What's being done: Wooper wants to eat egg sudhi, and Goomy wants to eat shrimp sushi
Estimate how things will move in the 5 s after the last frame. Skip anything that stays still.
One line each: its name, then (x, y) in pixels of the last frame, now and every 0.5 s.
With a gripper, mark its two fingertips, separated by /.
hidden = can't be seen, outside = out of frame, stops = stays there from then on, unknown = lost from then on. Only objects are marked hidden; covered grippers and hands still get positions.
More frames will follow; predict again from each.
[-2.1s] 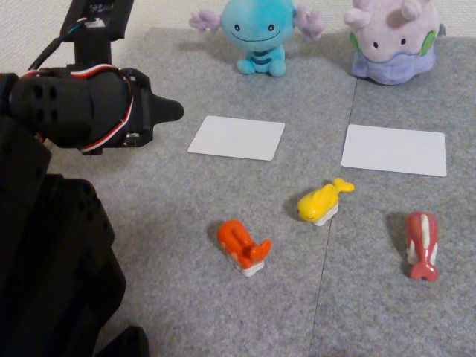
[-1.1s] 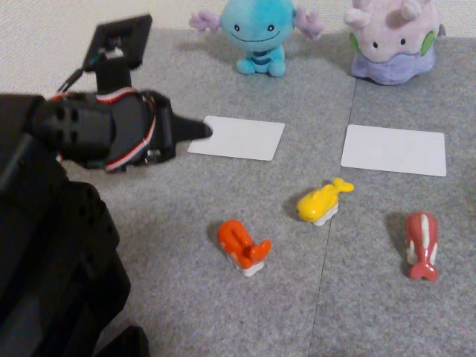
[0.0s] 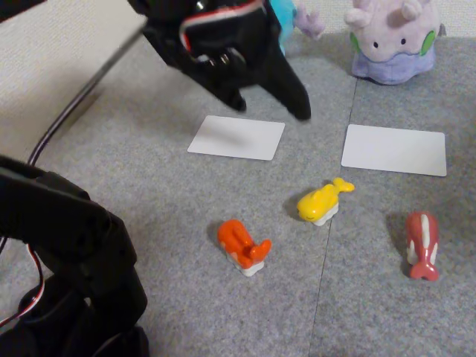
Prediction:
yellow whale-shaped egg sushi toy: (323, 203) (323, 203) (323, 203) (322, 203) (318, 201) (293, 175) (257, 135) (233, 113) (216, 98) (224, 116) (231, 131)
gripper: (247, 115)/(285, 119) (276, 174)/(315, 185) (288, 207)/(325, 220) (296, 207)/(320, 215) (297, 209)/(316, 215) (300, 208)/(303, 209) (251, 141)/(253, 141) (207, 75)/(209, 75) (199, 116)/(201, 116) (227, 139)/(229, 139) (227, 140)/(231, 140)

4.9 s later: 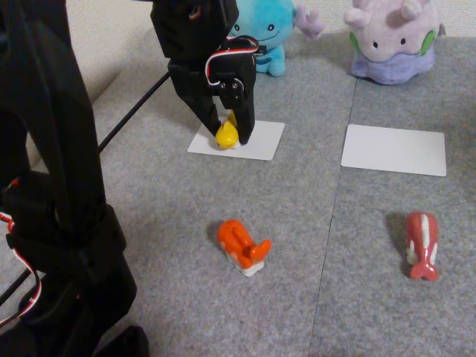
orange whale-shaped shrimp sushi toy: (243, 248) (243, 248) (243, 248) (243, 248) (243, 248) (243, 248) (244, 247) (244, 247) (239, 251) (239, 243) (263, 193)
gripper: (227, 139)/(229, 139) (225, 142)/(244, 143) (149, 71)/(176, 66) (141, 94)/(172, 83) (150, 208)/(183, 196) (188, 212)/(219, 198) (219, 251)/(250, 241) (218, 271)/(246, 260) (216, 265)/(228, 261) (219, 265)/(221, 264) (224, 212)/(226, 211)

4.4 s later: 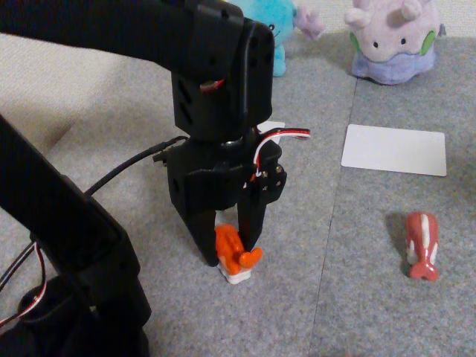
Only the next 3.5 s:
orange whale-shaped shrimp sushi toy: (234, 254) (258, 203) (282, 152) (310, 123) (344, 127) (379, 131) (393, 136) (394, 139)
gripper: (217, 265)/(219, 264) (226, 224)/(228, 223) (257, 139)/(260, 138) (349, 116)/(352, 116) (381, 117)/(384, 116) (387, 130)/(390, 129) (387, 142)/(389, 141) unknown

